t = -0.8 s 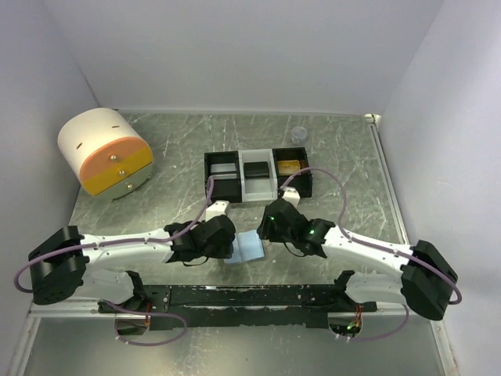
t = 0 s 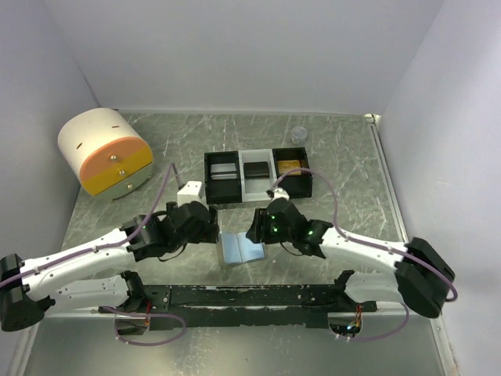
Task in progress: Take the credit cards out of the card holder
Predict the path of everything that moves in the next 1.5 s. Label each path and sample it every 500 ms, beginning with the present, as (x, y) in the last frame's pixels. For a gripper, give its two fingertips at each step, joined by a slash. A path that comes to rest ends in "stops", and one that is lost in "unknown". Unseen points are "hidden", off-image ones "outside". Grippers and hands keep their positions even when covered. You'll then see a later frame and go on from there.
robot's left gripper: (191, 226)/(218, 228) (145, 196)/(173, 192) (122, 186)/(152, 177) (111, 184)/(141, 173)
robot's right gripper: (247, 234)/(258, 234) (290, 178)/(314, 182) (308, 163)/(339, 164) (319, 151)/(351, 154)

